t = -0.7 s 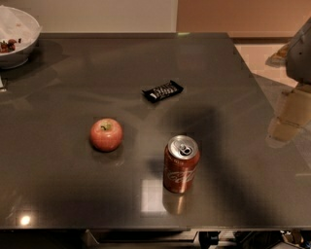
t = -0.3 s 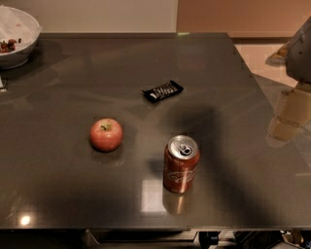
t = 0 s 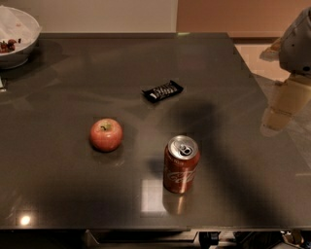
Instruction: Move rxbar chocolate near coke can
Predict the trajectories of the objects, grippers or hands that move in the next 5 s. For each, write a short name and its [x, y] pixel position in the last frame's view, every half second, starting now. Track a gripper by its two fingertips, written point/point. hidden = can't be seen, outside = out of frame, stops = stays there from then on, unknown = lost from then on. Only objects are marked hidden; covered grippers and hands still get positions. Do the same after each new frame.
black rxbar chocolate bar: [163, 91] [163, 91] [163, 91] [163, 91] [163, 91] [163, 91] [163, 92] [162, 93] [162, 93] [162, 92] [170, 99]
robot gripper: [267, 133]/[261, 56] [249, 113]/[246, 49] [226, 101]/[224, 47] [199, 96]/[198, 50] [177, 96]/[176, 56] [170, 100]/[167, 63] [167, 101]/[164, 70] [167, 100]/[164, 78] [166, 99]/[163, 86] [166, 98]/[163, 86] [174, 101]/[171, 90]

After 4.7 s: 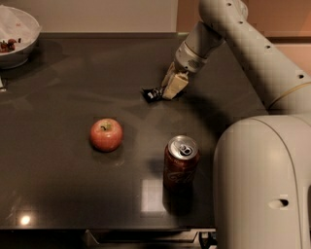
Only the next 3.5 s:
black rxbar chocolate bar: [162, 92] [174, 102] [186, 112] [193, 122] [190, 132] [188, 140] [186, 142] [185, 143]
robot gripper: [166, 98]/[163, 86] [178, 102]/[175, 93] [191, 105]/[188, 99] [199, 111]/[195, 107] [195, 121]/[191, 118] [193, 130]/[188, 123] [192, 135]/[184, 120] [192, 139]/[182, 118]

